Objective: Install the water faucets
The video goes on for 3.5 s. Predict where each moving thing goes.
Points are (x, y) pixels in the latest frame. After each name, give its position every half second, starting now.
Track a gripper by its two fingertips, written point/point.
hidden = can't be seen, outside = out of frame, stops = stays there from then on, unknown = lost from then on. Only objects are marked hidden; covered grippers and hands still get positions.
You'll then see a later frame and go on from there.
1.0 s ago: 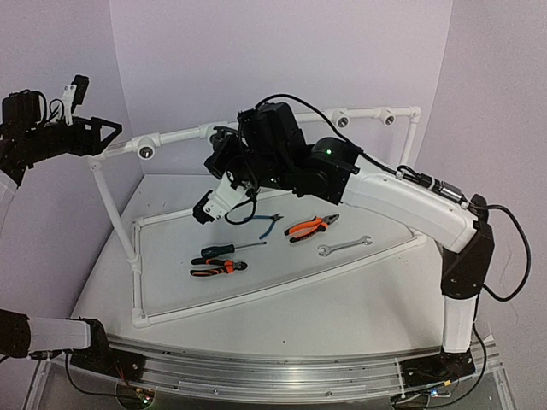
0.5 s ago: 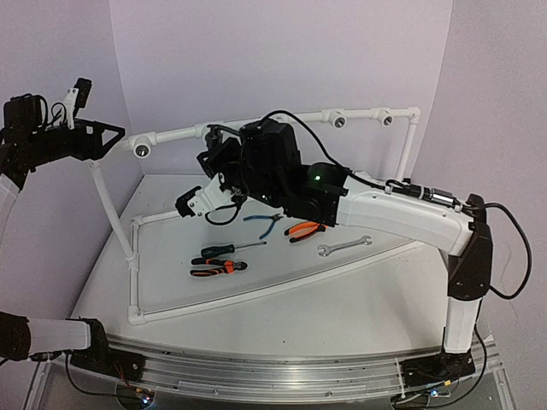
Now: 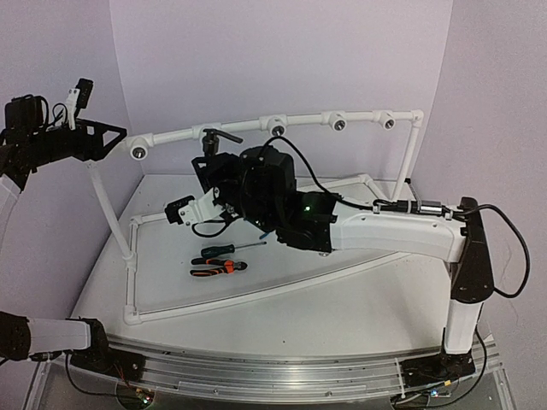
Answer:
robot's left gripper: (106, 127)/(125, 132) (107, 125)/(125, 130) (111, 130)/(128, 135) (112, 131)/(129, 136) (111, 131)/(128, 137) (114, 137)/(129, 143) (125, 154)/(137, 165) (134, 218)/(154, 226)
robot's right gripper: (200, 179)/(194, 162) (173, 230)/(172, 193) (190, 113)/(247, 93) (197, 150)/(233, 138) (211, 150)/(216, 149) (212, 161)/(228, 155) (259, 162)/(286, 152) (367, 229)/(397, 241)

